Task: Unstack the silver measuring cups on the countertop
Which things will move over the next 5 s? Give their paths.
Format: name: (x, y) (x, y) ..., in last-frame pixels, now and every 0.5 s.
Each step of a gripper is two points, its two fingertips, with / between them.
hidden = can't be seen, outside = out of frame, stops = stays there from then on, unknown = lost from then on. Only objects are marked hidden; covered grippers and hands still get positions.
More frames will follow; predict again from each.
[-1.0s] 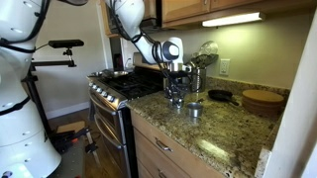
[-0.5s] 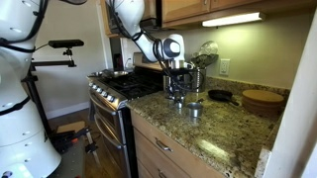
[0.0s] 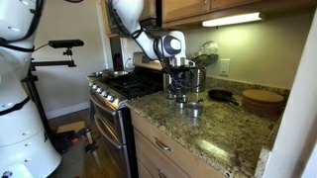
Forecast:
small silver measuring cup: (180, 98) (180, 98) (178, 101) (176, 103) (176, 104) (176, 104) (176, 104) (175, 105) (175, 107) (175, 107) (174, 109)
gripper: (183, 101)/(179, 101) (182, 101)/(178, 101) (177, 104)/(173, 104) (173, 108)/(169, 107) (172, 109)/(168, 108) (174, 108)/(169, 108) (173, 109)/(169, 108) (173, 109)/(169, 108) (172, 110)/(168, 110) stops

